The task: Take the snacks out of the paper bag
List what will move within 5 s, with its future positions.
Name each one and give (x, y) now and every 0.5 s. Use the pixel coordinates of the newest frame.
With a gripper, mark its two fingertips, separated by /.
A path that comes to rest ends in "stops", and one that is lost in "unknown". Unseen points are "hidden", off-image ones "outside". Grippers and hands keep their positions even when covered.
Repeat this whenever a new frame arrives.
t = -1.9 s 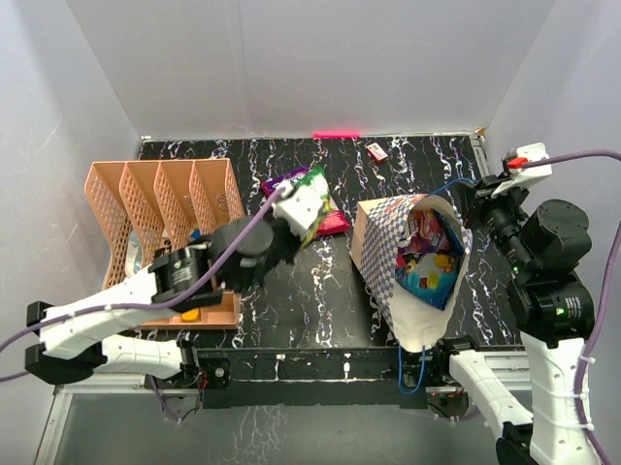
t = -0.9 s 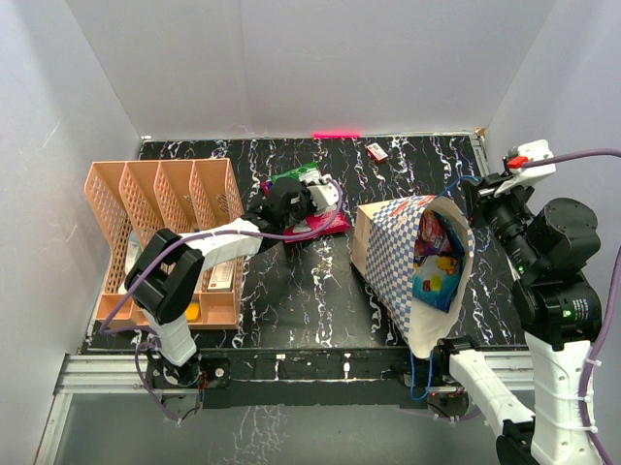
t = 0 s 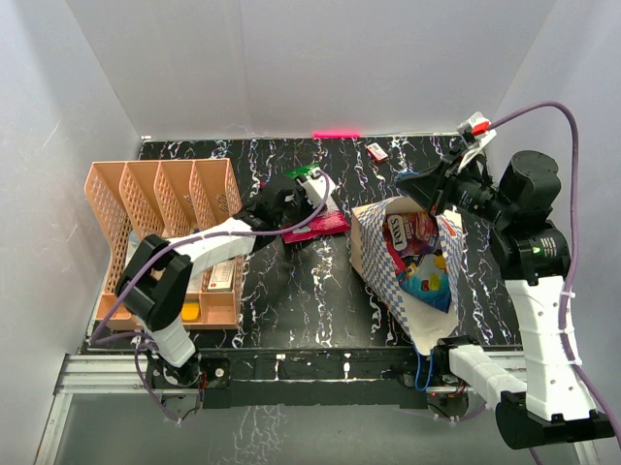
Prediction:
checkered paper bag: (409, 264) (398, 260) (400, 256) (403, 260) (422, 259) (429, 252) (429, 252) (432, 254) stops
small red snack packet: (395, 254) (380, 251) hidden hidden (401, 248) (409, 238) (410, 238) (411, 239) (412, 241) (412, 241) (410, 247)
purple Fox's berries packet: (411, 235) (399, 234) (412, 232) (417, 233) (431, 229) (446, 231) stops
large blue snack packet: (425, 276) (414, 274) (421, 274) (425, 276) (434, 271) (440, 273) (439, 273) (437, 276) stops
orange Fox's packet: hidden (378, 235) hidden hidden (404, 230) (411, 219) (411, 219) (412, 221) (414, 225) stops
robot's left gripper: (303, 195)/(313, 207) (295, 173)/(322, 196) (309, 256)/(328, 271) (335, 292)/(345, 295) (372, 256)/(382, 257) (332, 249)/(348, 251) (372, 257)/(390, 278) (406, 259)/(421, 271) (407, 246)/(421, 254) (403, 242)/(409, 245) (402, 246)/(402, 246)
robot's right gripper: (397, 180)/(397, 179) (387, 170)/(388, 169) (446, 161)/(447, 161) (447, 166)/(448, 166) (452, 176)/(453, 176) (448, 186)/(449, 186) (445, 183)/(446, 183) (448, 181)/(449, 181) stops

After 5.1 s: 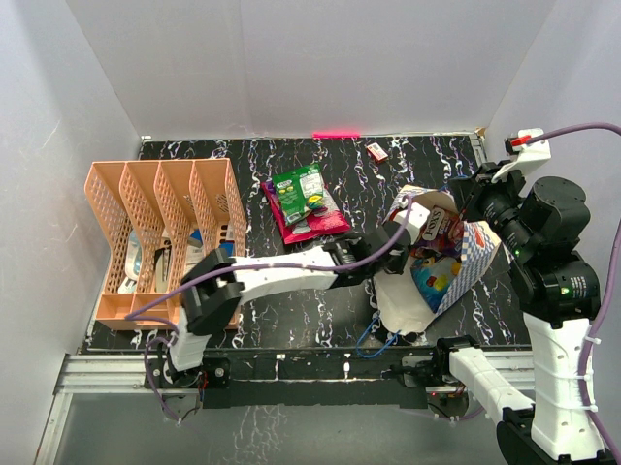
small red snack packet: (409, 248) (357, 262) (302, 209) (312, 175) (312, 177) (311, 184) (310, 185) stops
robot's left gripper: (405, 250)/(405, 250) (343, 262)/(343, 262) (302, 208)/(302, 208) (310, 170)/(310, 170) (308, 178)/(308, 178) (299, 183)/(302, 183) (286, 186)/(302, 185) (281, 174)/(304, 174) (391, 281)/(402, 307) (416, 287)/(420, 295) (420, 243)/(429, 256)

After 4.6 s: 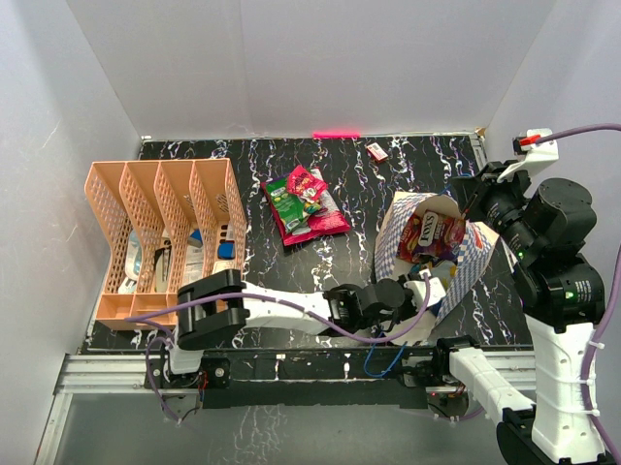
checkered paper bag: (430, 264) (431, 260) (432, 258) (430, 258) (428, 259) (427, 260) (426, 262) (427, 263) (427, 267) (425, 273) (423, 277)
purple Fox's berries packet: (439, 236) (441, 237) (442, 239) (437, 247) (427, 258) (376, 256) (324, 256) (310, 273) (300, 275) (293, 278) (291, 278)
orange Fox's packet: (417, 238) (422, 235) (425, 232) (424, 231) (422, 231) (419, 235) (418, 240) (419, 242) (420, 247) (421, 252) (417, 254)
robot's left gripper: (416, 288)/(420, 296) (420, 243)/(429, 257) (420, 232)/(431, 251) (419, 242)/(419, 243) (409, 247)/(409, 248) (363, 255)/(363, 256) (299, 238)/(299, 238) (291, 267)/(291, 268) (279, 262)/(292, 271) (281, 260)/(309, 276) (317, 259)/(340, 281)
robot's right gripper: (454, 177)/(455, 177) (455, 179)/(456, 179) (453, 179)/(454, 179) (459, 180)/(460, 180) (464, 177)/(465, 177) (467, 179)/(468, 179) (466, 179)/(467, 179) (470, 179)/(470, 179) (471, 179)/(472, 179) (470, 182)/(471, 182) (468, 218)/(469, 218)

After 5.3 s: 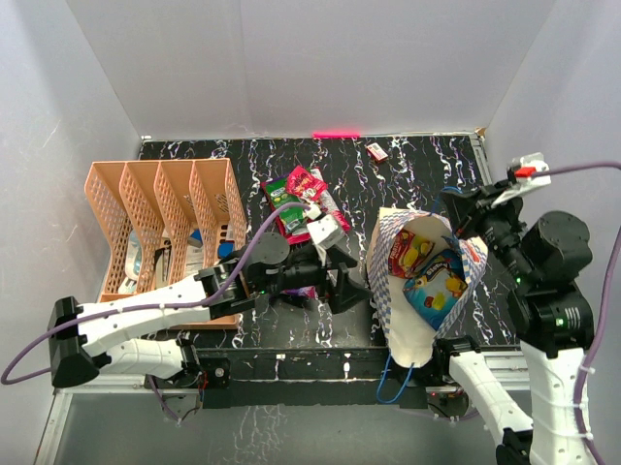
checkered paper bag: (423, 277) (422, 272) (405, 271) (405, 274) (404, 274) (404, 274) (403, 277) (408, 267) (410, 264) (407, 274) (407, 272)
large blue snack packet: (436, 288) (422, 288) (400, 287) (401, 292) (402, 293) (402, 294) (403, 295) (405, 287) (407, 281) (408, 287) (399, 288)
orange Fox's packet: (411, 253) (409, 250) (390, 242) (390, 246) (387, 248) (387, 248) (388, 251) (397, 241) (397, 237) (393, 249) (379, 244)
robot's left gripper: (358, 263)/(373, 290) (382, 261)/(396, 286) (370, 278)/(374, 283) (390, 303)/(391, 303) (399, 308)/(399, 308) (402, 304)/(405, 307) (391, 297)/(414, 321) (400, 285)/(411, 296) (401, 286)/(401, 286) (389, 285)/(389, 285) (387, 278)/(387, 278)
robot's right gripper: (442, 189)/(443, 188) (411, 167)/(412, 167) (422, 192)/(423, 192) (421, 192)/(422, 192) (422, 193)/(422, 193) (422, 190)/(423, 190) (423, 192)/(423, 191) (422, 191)/(423, 191) (429, 191)/(429, 191) (439, 199)/(440, 199) (441, 200)/(441, 200)

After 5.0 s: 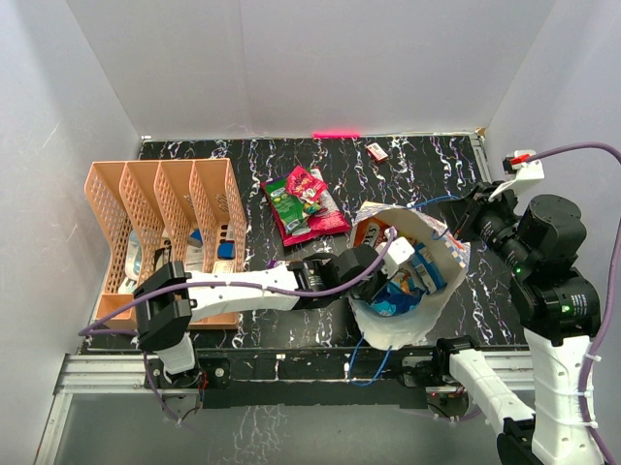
checkered paper bag: (407, 272) (415, 259) (411, 239) (411, 235) (416, 234) (437, 256) (451, 272) (451, 275) (442, 252) (411, 205) (392, 232)
small red snack packet: (306, 184) (306, 184) (306, 184) (306, 184) hidden hidden (308, 196) (297, 223) (263, 232) stops
purple Fox's berries packet: (291, 278) (291, 278) (291, 278) (291, 278) (291, 278) (291, 278) (291, 278) (293, 282) (297, 295) (300, 301) (300, 303)
large blue snack packet: (399, 288) (404, 279) (421, 252) (419, 239) (384, 211) (334, 211) (299, 216) (297, 259) (299, 268) (298, 272) (295, 271)
orange Fox's packet: (379, 244) (380, 237) (385, 250) (386, 251) (390, 248) (423, 253) (447, 257) (452, 264) (438, 247) (401, 196) (377, 215)
small blue snack bar: (427, 268) (429, 268) (433, 272) (430, 269) (427, 259) (456, 280) (477, 295) (481, 298) (465, 272) (430, 223) hidden
robot's left gripper: (386, 280)/(386, 280) (396, 261)/(396, 261) (417, 221)/(417, 221) (413, 208)/(413, 208) (352, 176)/(352, 176) (297, 177)/(297, 177) (281, 199)/(281, 199) (280, 252)/(280, 252) (295, 273)/(295, 273) (289, 275)/(311, 286) (281, 253)/(309, 270)
robot's right gripper: (440, 200)/(441, 200) (433, 188)/(434, 188) (430, 192)/(431, 192) (439, 184)/(440, 184) (473, 180)/(473, 181) (506, 184)/(507, 184) (512, 187)/(513, 187) (501, 184)/(502, 185) (487, 149)/(487, 149) (456, 115)/(457, 114) (398, 220)/(398, 219)

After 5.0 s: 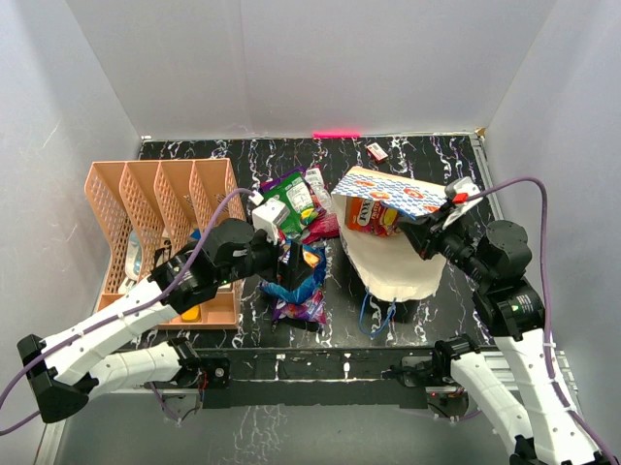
checkered paper bag: (392, 232) (390, 232) (390, 237) (394, 245) (395, 247) (394, 245) (392, 245) (376, 247) (377, 231) (381, 246) (386, 231)
orange Fox's packet: (377, 215) (377, 215) (377, 217) (380, 221) (382, 222) (383, 222) (387, 222) (404, 242) (400, 252) (390, 249) (387, 211)
small blue snack bar: hidden hidden hidden (430, 249) (430, 251) (434, 252) (435, 252) (412, 250) hidden hidden (385, 258)
robot's left gripper: (286, 251)/(313, 269) (358, 275)/(376, 305) (383, 262)/(395, 275) (389, 241)/(401, 252) (384, 224)/(408, 242) (388, 226)/(402, 236) (392, 232)/(393, 233) (401, 242)/(401, 242) (397, 261)/(397, 261) (385, 258)/(386, 258) (375, 226)/(375, 227)
robot's right gripper: (398, 218)/(398, 218) (391, 211)/(392, 211) (395, 206)/(396, 206) (397, 201)/(397, 200) (397, 200)/(398, 200) (397, 202)/(397, 201) (406, 198)/(407, 198) (423, 193)/(423, 193) (428, 190)/(429, 190) (435, 192)/(436, 192) (456, 198)/(457, 198)

